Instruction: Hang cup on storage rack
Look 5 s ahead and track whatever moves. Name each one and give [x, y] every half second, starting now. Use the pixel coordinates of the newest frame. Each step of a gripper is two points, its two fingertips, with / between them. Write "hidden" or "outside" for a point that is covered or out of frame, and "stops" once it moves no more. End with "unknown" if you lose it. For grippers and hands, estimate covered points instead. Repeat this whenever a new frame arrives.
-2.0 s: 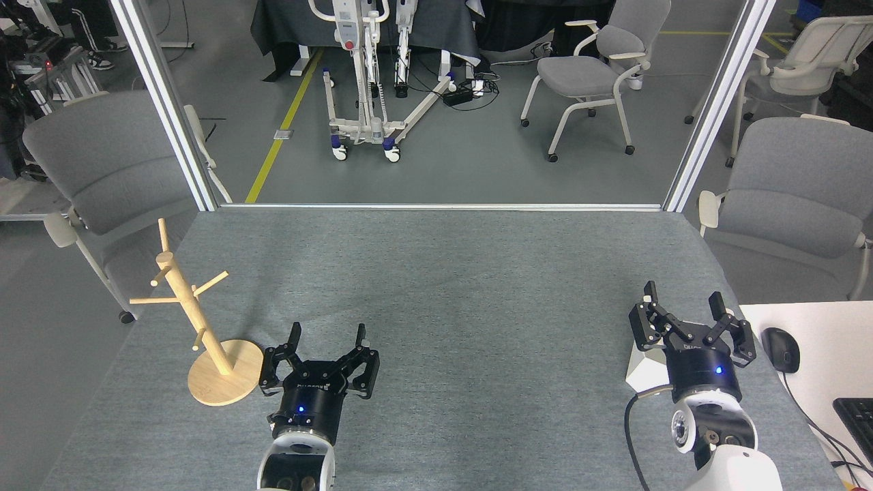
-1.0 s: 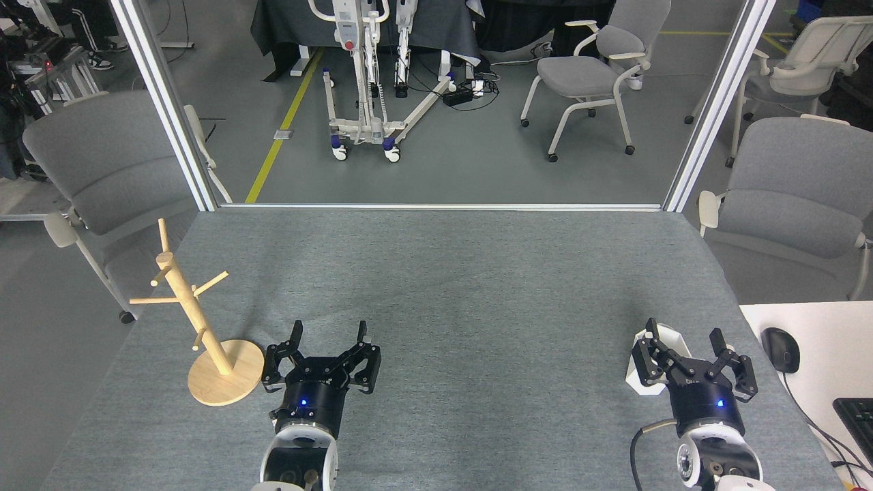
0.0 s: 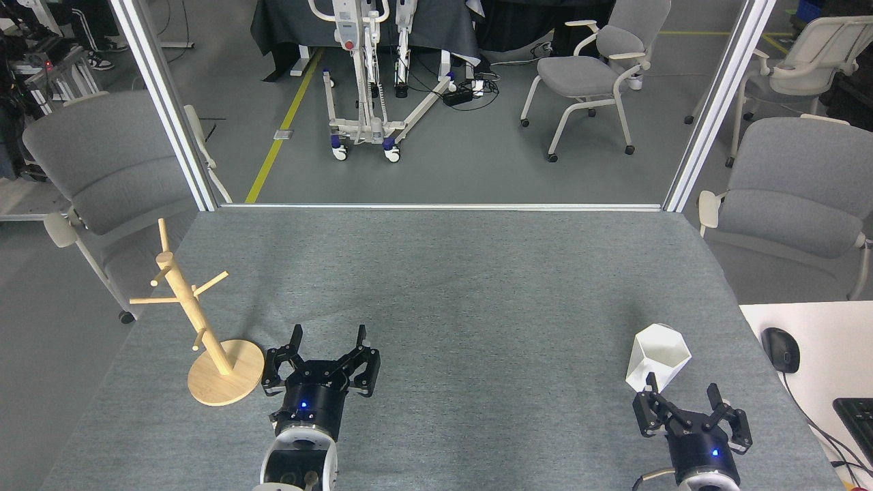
white hexagonal cup: [657, 359] [657, 359] [657, 359] [657, 359] [657, 359] [657, 359] [657, 359] [656, 356] [660, 335] [658, 256] [555, 255]
robot's left gripper: [293, 324]/[351, 322] [293, 326]/[351, 324] [294, 326]/[352, 323] [295, 327]/[352, 324] [292, 327]/[349, 324] [291, 329]/[349, 326] [292, 330]/[349, 327] [292, 329]/[350, 327] [292, 327]/[350, 325] [296, 321]/[354, 319] [392, 293]/[452, 313]
robot's right gripper: [708, 386]/[651, 379] [691, 369]/[636, 363] [692, 361]/[638, 356] [689, 353]/[635, 347] [686, 349]/[633, 343] [683, 347]/[631, 341] [685, 345]/[633, 340] [673, 341]/[641, 338] [676, 317]/[645, 314] [685, 232]/[648, 224] [576, 239]/[537, 228]

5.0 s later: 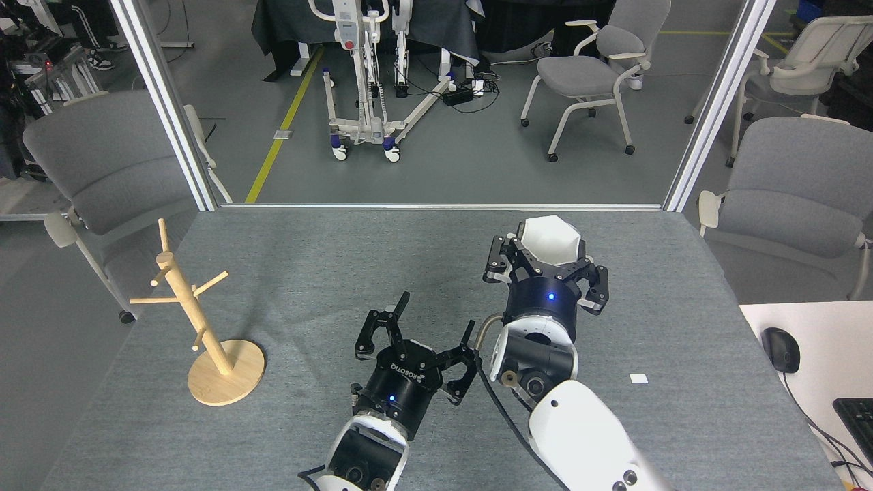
white hexagonal cup: [547, 255] [525, 274] [518, 277] [505, 281] [508, 289] [508, 291] [495, 296] [493, 305] [465, 324] [340, 407] [165, 427]
robot's left gripper: [400, 290]/[460, 313] [466, 281]/[517, 322] [466, 272]/[514, 310] [477, 264]/[523, 301] [474, 276]/[518, 312] [476, 280]/[520, 316] [500, 292]/[500, 292] [497, 303]/[497, 303] [483, 315]/[483, 315] [350, 404]/[350, 404] [144, 422]/[144, 422]
robot's right gripper: [571, 241]/[532, 230] [546, 258]/[507, 249] [541, 262]/[502, 254] [524, 273]/[484, 267] [527, 278]/[488, 272] [528, 280]/[490, 274] [510, 286]/[471, 280] [519, 292]/[456, 282] [529, 249]/[462, 238] [685, 250]/[624, 240] [708, 346]/[648, 340]

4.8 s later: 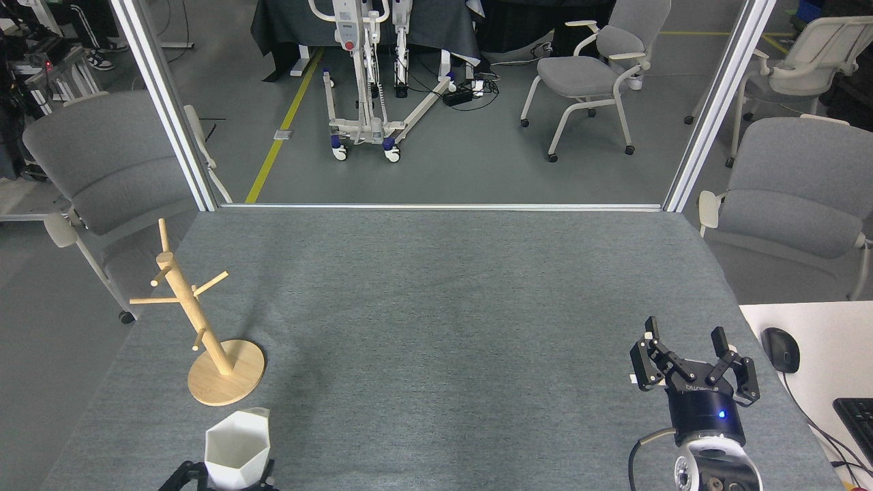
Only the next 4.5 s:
white hexagonal cup: [239, 451] [93, 399] [94, 345] [99, 323] [129, 325] [153, 327] [161, 334] stops
robot's left gripper: [246, 443]/[246, 443] [101, 390]/[101, 390] [95, 335]/[95, 335] [95, 317]/[95, 317] [122, 320]/[122, 320] [132, 322]/[160, 327] [129, 341]/[189, 351] [159, 363]/[219, 372] [259, 376]/[314, 387] [326, 295]/[383, 302]
robot's right gripper: [711, 331]/[650, 324] [709, 340]/[648, 334] [707, 338]/[646, 333] [693, 342]/[634, 334] stops

